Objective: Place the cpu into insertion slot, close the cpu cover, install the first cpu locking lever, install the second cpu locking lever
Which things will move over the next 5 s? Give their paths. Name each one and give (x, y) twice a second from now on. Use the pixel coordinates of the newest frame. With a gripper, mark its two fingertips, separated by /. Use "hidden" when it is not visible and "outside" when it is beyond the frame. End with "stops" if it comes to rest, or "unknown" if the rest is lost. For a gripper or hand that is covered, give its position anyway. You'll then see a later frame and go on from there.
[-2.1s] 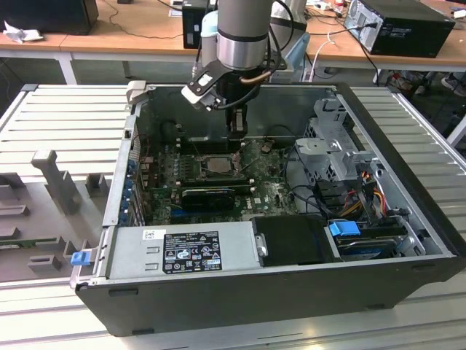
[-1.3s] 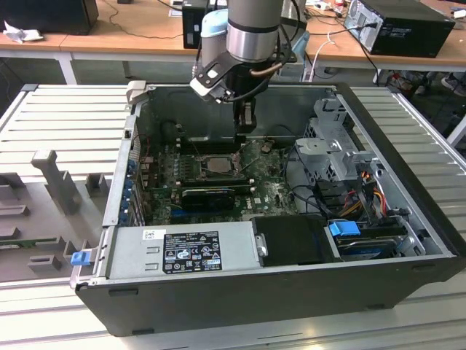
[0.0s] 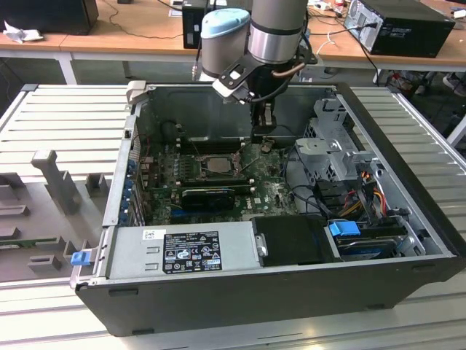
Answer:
metal cpu locking lever: (250, 163) (250, 163) (250, 163) (250, 163) (249, 162) (248, 161) (247, 160) (245, 159) (242, 158) (239, 157) (236, 156)
gripper: (256, 145)/(256, 144) (263, 146)/(263, 145) (268, 149)/(268, 149) (267, 150)/(267, 150) (264, 150)/(264, 150) (263, 150)/(263, 150) (262, 150)/(262, 150) (260, 150)/(260, 150) (258, 150)/(258, 150) (252, 150)/(252, 150) (246, 150)/(246, 150)

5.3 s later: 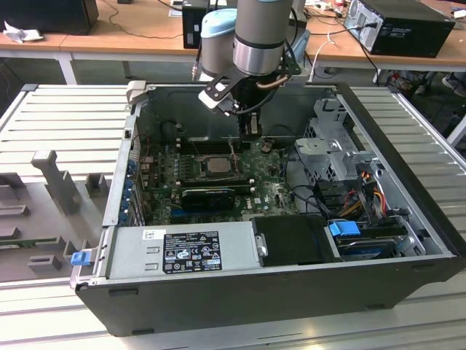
metal cpu locking lever: (234, 155) (220, 162) (219, 169) stops
gripper: (244, 150)/(244, 150) (241, 150)/(241, 150) (237, 154)/(237, 154) (226, 156)/(226, 156) (221, 156)/(221, 156) (219, 156)/(219, 156) (218, 156)/(218, 156) (217, 155)/(217, 155) (218, 148)/(218, 148) (218, 140)/(218, 140) (219, 134)/(219, 134)

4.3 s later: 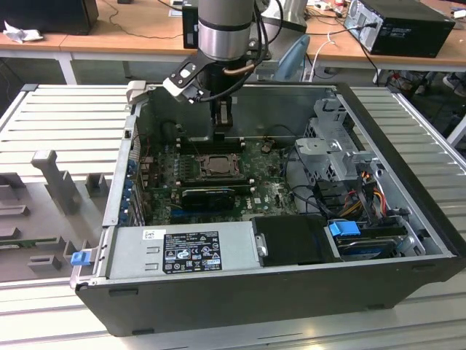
gripper: (218, 142)/(218, 142) (218, 136)/(218, 136) (219, 130)/(219, 130) (219, 123)/(219, 123) stops

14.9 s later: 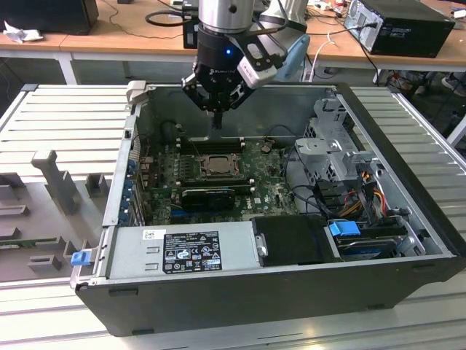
gripper: (216, 130)/(216, 130) (216, 130)/(216, 130) (216, 131)/(216, 131) (214, 135)/(214, 135) (209, 137)/(209, 137) (205, 139)/(205, 139) (205, 140)/(205, 140) (200, 142)/(200, 142) (191, 144)/(190, 145) (184, 145)/(184, 145) (182, 143)/(182, 143)

